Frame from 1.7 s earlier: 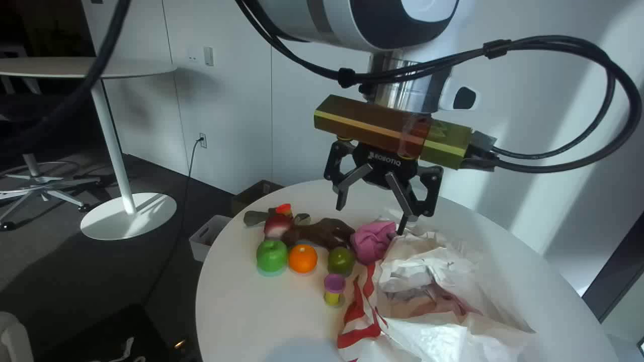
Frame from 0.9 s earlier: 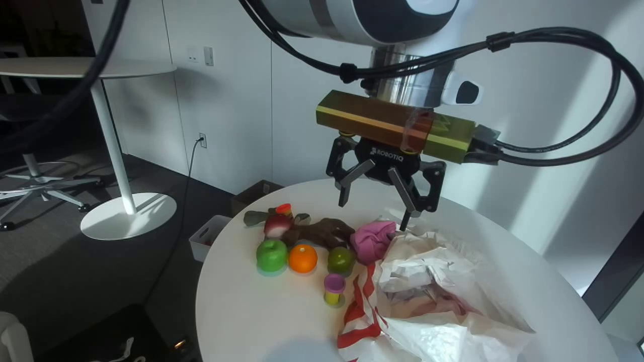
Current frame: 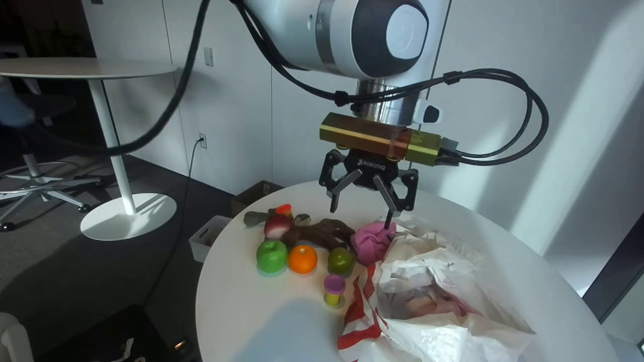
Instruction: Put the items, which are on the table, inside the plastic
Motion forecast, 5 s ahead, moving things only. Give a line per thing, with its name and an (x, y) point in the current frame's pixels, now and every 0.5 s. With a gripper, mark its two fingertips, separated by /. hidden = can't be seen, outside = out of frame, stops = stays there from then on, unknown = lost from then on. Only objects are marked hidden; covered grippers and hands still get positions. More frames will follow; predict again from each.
yellow tub with purple lid: (334, 289) (334, 289) (334, 289) (334, 289) (334, 289) (336, 289) (339, 289) (338, 275) (384, 250) (409, 260) (421, 283)
gripper: (385, 227)/(336, 212) (379, 277)/(332, 264) (359, 280)/(318, 275) (355, 277)/(317, 273) (352, 279)/(314, 274) (347, 288)/(310, 283) (350, 289)/(327, 286) (348, 281)/(327, 277) (386, 241)/(362, 238) (446, 259)/(416, 255) (437, 282)/(409, 277)

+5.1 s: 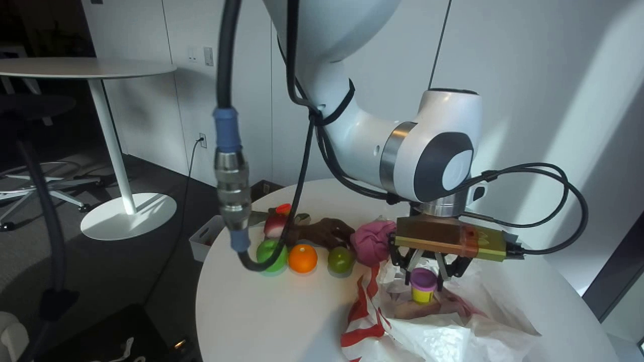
yellow tub with purple lid: (423, 286) (420, 293) (416, 301) (414, 309) stops
dark green lime: (341, 260) (341, 260) (341, 260) (341, 260) (344, 260) (346, 259) (345, 253) (369, 239) (407, 249) (419, 287) hidden
gripper: (436, 287)/(408, 282) (441, 275)/(396, 268) (403, 246)/(363, 243) (373, 253)/(338, 247) (369, 261)/(337, 251) (361, 264)/(331, 253) (353, 269)/(331, 261) (374, 245)/(349, 238) (435, 258)/(401, 247) (432, 302)/(399, 288) (446, 291)/(402, 274)

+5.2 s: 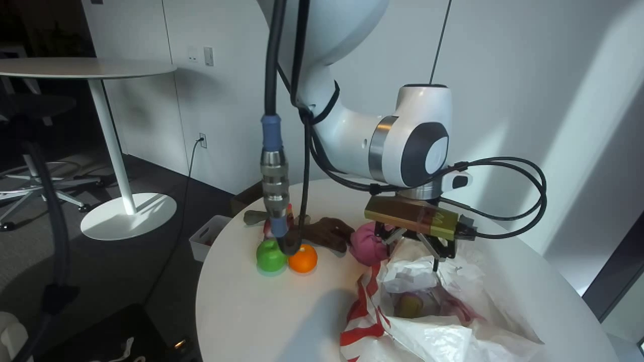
orange fruit: (303, 258) (303, 258) (303, 258) (303, 258) (303, 258) (302, 257) (302, 255) (301, 254) (301, 253) (306, 251) (349, 241)
gripper: (430, 265)/(388, 253) (352, 247)/(315, 244) (315, 257)/(280, 255) (318, 258)/(284, 262) (319, 258)/(287, 265) (314, 264)/(298, 268) (320, 261)/(299, 264) (321, 254)/(290, 259) (315, 251)/(286, 258) (316, 251)/(292, 259) (359, 236)/(330, 241)

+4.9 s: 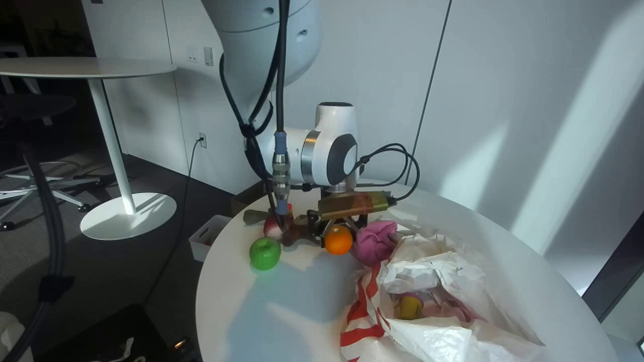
orange fruit: (338, 239) (416, 249) (432, 278) (440, 303) stops
green apple: (265, 253) (265, 253) (265, 253) (265, 253) (265, 253) (265, 253) (265, 253) (265, 253) (273, 253) (329, 244) (385, 245)
gripper: (351, 240)/(323, 245) (435, 249)/(395, 249) (455, 291)/(414, 286) (462, 299)/(416, 292) (405, 252)/(365, 250) (312, 252)/(276, 252) (281, 254)/(246, 254) (282, 251)/(249, 256) (287, 252)/(261, 259) (329, 246)/(301, 253) (424, 236)/(387, 244)

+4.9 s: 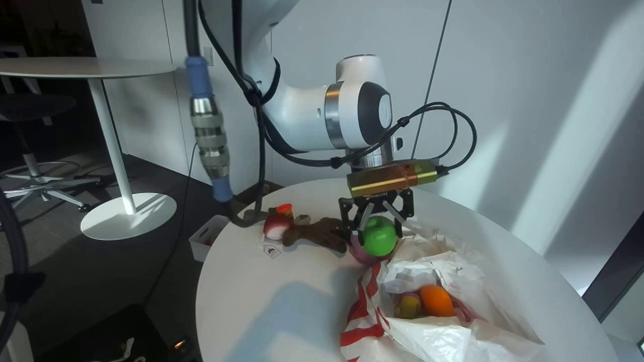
green apple: (378, 236) (403, 270) (422, 299) (412, 300) (402, 302) (394, 302) stops
red plush radish with leaves: (272, 223) (272, 223) (272, 223) (272, 223) (272, 223) (272, 223) (272, 223) (272, 223) (271, 223) (276, 222) (287, 222)
gripper: (398, 235)/(364, 243) (459, 270)/(418, 277) (443, 306)/(404, 307) (423, 306)/(386, 299) (411, 315)/(371, 302) (405, 267)/(366, 267) (341, 231)/(306, 236) (319, 222)/(286, 226) (304, 227)/(275, 233) (294, 222)/(267, 231) (296, 227)/(281, 233)

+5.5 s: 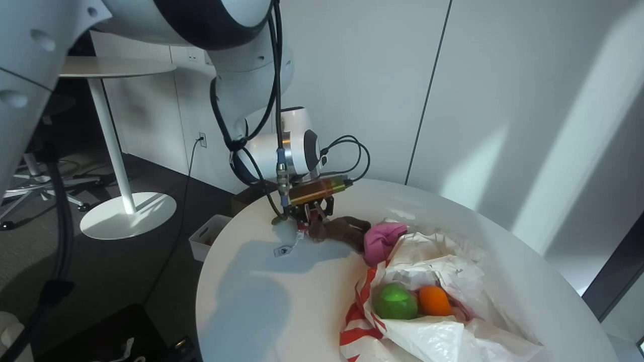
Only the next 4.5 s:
brown plush animal: (340, 231) (382, 221) (399, 183) (407, 219) (416, 254) (423, 282) (423, 281) (426, 287) (432, 303) (429, 339)
red plush radish with leaves: (298, 221) (347, 199) (357, 152) (367, 178) (377, 204) (384, 224) (382, 224) (386, 232) (393, 252) (403, 292)
pink cloth: (384, 243) hidden (406, 241) (406, 241) (406, 241) (406, 241) hidden hidden (406, 241) (405, 246)
white and red plastic bag: (436, 305) (436, 305) (436, 305) (436, 305) (437, 306) (438, 307) (439, 307) (440, 308) (440, 310) (442, 316)
gripper: (319, 227)/(311, 229) (366, 205)/(357, 207) (377, 163)/(367, 164) (389, 170)/(377, 169) (389, 225)/(377, 220) (405, 254)/(393, 250) (413, 256)/(402, 253) (404, 257)/(394, 253) (415, 284)/(404, 279) (427, 356)/(416, 351)

